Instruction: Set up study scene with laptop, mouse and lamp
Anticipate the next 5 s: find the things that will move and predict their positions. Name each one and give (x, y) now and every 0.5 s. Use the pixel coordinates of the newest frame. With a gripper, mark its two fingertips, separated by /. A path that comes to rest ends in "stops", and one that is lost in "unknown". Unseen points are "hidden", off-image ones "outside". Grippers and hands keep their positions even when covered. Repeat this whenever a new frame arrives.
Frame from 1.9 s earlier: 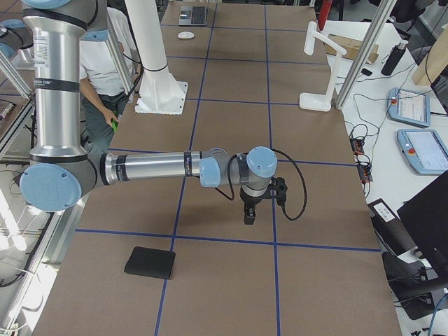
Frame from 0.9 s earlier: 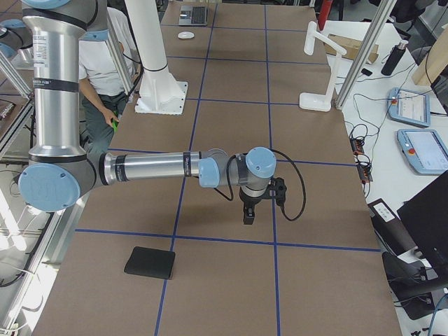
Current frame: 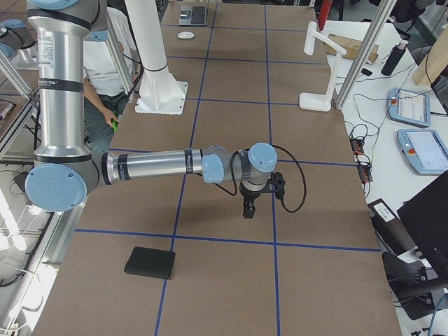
grey laptop: (193, 14) (193, 14) (193, 14) (193, 14) (193, 14) (193, 14) (193, 14) (193, 14) (193, 14) (203, 12) (213, 10)
robot's left gripper: outside/(239, 2) outside outside outside outside outside outside outside outside outside outside
robot's right gripper: (244, 193)/(246, 215) (245, 191)/(247, 213) (247, 188)/(250, 210) (247, 187)/(250, 208) (247, 186)/(250, 207) (247, 183)/(251, 204) (246, 182)/(251, 203) (246, 181)/(250, 202) (246, 180)/(250, 201) (246, 178)/(249, 200) (244, 177)/(247, 198)

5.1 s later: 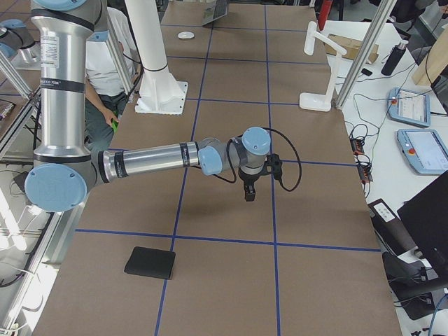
grey laptop: (216, 10) (240, 11) (242, 30) (241, 51) (241, 70) (243, 83) (249, 87) (256, 89) (262, 92) (265, 91) (267, 90)
robot's left gripper: outside outside outside (265, 10)/(266, 10) (256, 35)/(257, 35) (262, 51)/(262, 51) (269, 61)/(270, 61) (276, 65)/(277, 65) (282, 65)/(283, 65) (285, 66)/(286, 66) (283, 65)/(290, 65)

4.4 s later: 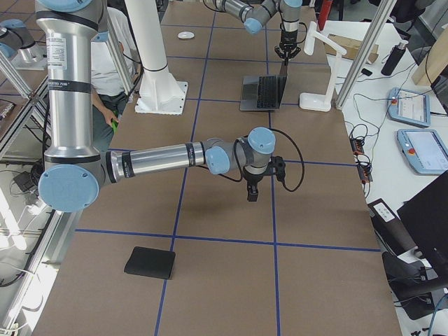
robot's left gripper: (285, 66)/(286, 66) (283, 66)/(288, 66) (284, 59)/(293, 58) (269, 48)/(278, 48) (251, 36)/(260, 37) (242, 21)/(249, 27) (242, 3)/(242, 9) outside/(239, 4) outside/(238, 3) outside/(239, 0) outside
robot's right gripper: (248, 179)/(250, 199) (248, 179)/(250, 200) (249, 181)/(252, 201) (250, 180)/(253, 200) (249, 179)/(252, 200) (238, 190)/(243, 210) (230, 204)/(239, 224) (218, 223)/(229, 244) (187, 242)/(198, 262) (170, 245)/(183, 263) (172, 246)/(185, 265)

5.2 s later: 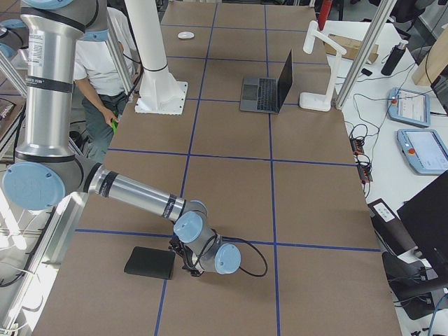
black mouse pad: (150, 262) (150, 262) (150, 262) (149, 262) (147, 262) (147, 261) (147, 258) (148, 256) (167, 239) (192, 216) (217, 193)
robot's right gripper: (171, 247)/(183, 265) (162, 249)/(174, 268) (160, 250)/(171, 269) (156, 249)/(167, 269) (155, 245)/(165, 265) (156, 245)/(165, 261) (160, 250)/(162, 253) (163, 248)/(163, 248) (172, 233)/(172, 233) (196, 207)/(196, 207) (228, 179)/(228, 179)

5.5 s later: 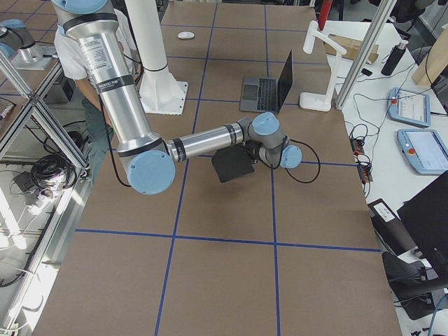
black mouse pad: (232, 163) (241, 153) (243, 146) (245, 139) (247, 132) stops
robot's right gripper: (242, 145)/(242, 145) (250, 134)/(250, 134) (257, 123)/(257, 123) (258, 117)/(258, 117) (263, 108)/(262, 117) (270, 100)/(269, 113) (273, 99)/(271, 114) (273, 107)/(268, 124) (265, 130)/(259, 148) (259, 161)/(259, 181) (263, 182)/(269, 204)

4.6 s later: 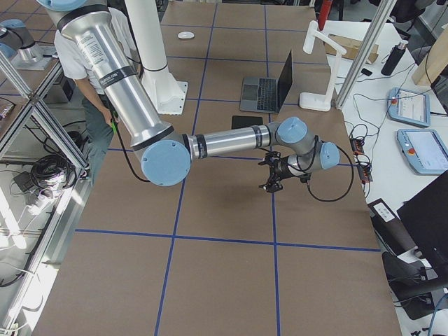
robot's left gripper: outside outside/(230, 2) (221, 10)/(222, 15) (210, 21)/(212, 27) (199, 28)/(201, 35) (191, 32)/(192, 39) (188, 32)/(189, 39) (187, 33)/(188, 40) stops
robot's right gripper: (259, 166)/(260, 187) (264, 183)/(270, 204) (269, 181)/(277, 203) (271, 176)/(281, 197) (270, 172)/(280, 193) (270, 171)/(280, 192) (270, 170)/(280, 191) stops

